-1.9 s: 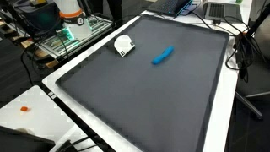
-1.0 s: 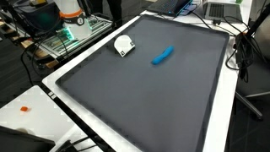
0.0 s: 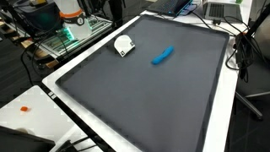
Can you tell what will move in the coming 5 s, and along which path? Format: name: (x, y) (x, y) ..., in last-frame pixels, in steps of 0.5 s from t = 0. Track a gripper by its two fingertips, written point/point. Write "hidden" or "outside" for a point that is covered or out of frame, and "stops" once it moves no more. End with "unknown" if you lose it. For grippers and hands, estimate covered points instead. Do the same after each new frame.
gripper: (105, 16)/(123, 8) (109, 18)/(126, 14) (114, 22)/(130, 20) (116, 29)/(131, 29) (118, 34)/(132, 34) (120, 37)/(134, 38) (120, 38)/(134, 39) (121, 40)/(134, 41) (122, 42)/(133, 43) (126, 43)/(131, 43) (130, 43)/(132, 43)

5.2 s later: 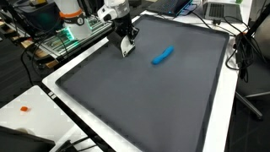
white dough scraper: (127, 45) (127, 46) (127, 46) (131, 43) (151, 26) (167, 27) (173, 34) (174, 39) (175, 41) (174, 42) (173, 43)
gripper: (130, 43)/(132, 43) (127, 44)/(133, 45) (130, 44)/(131, 44) (135, 42)/(136, 42) (151, 26)/(151, 26) (163, 25)/(164, 25) (166, 34)/(167, 34) (167, 40)/(168, 39) (168, 41)/(168, 41) (167, 43)/(167, 42) (166, 44)/(166, 43)

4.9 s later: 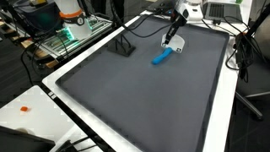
white dough scraper: (173, 43) (172, 43) (168, 43) (164, 42) (165, 41) (167, 41) (169, 40) (170, 41) (169, 43) (168, 45) (167, 46)
gripper: (166, 43)/(166, 43) (165, 44)/(165, 44) (161, 43)/(161, 43) (158, 42)/(158, 41) (159, 42)/(159, 41) (163, 41)/(163, 41) (166, 40)/(166, 40) (163, 43)/(163, 43) (161, 45)/(162, 45) (160, 47)/(161, 46) (160, 47)/(160, 47)

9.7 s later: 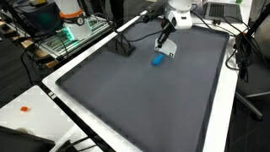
white dough scraper: (166, 48) (167, 47) (167, 48) (165, 52) (163, 54) (162, 54) (162, 55) (162, 52) (162, 48) (157, 42) (145, 36)
gripper: (159, 47)/(159, 47) (162, 45)/(162, 44) (160, 49)/(160, 49) (157, 53)/(157, 52) (155, 54)/(156, 54) (155, 55)/(155, 55) (155, 55)/(155, 54) (156, 53)/(156, 52) (157, 49)/(157, 49) (152, 39)/(152, 39) (141, 32)/(141, 32)

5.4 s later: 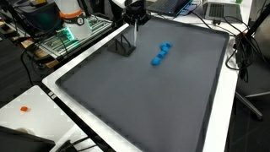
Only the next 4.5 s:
white dough scraper: (135, 33) (130, 37) (129, 41) (128, 44) (128, 45) stops
gripper: (136, 30)/(136, 30) (132, 34)/(133, 34) (132, 40)/(133, 40) (132, 42)/(133, 42) (132, 43)/(133, 44) (132, 44)/(133, 44) (130, 44)/(134, 45) (128, 42)/(136, 44) (130, 43)/(135, 44) (127, 44)/(132, 45)

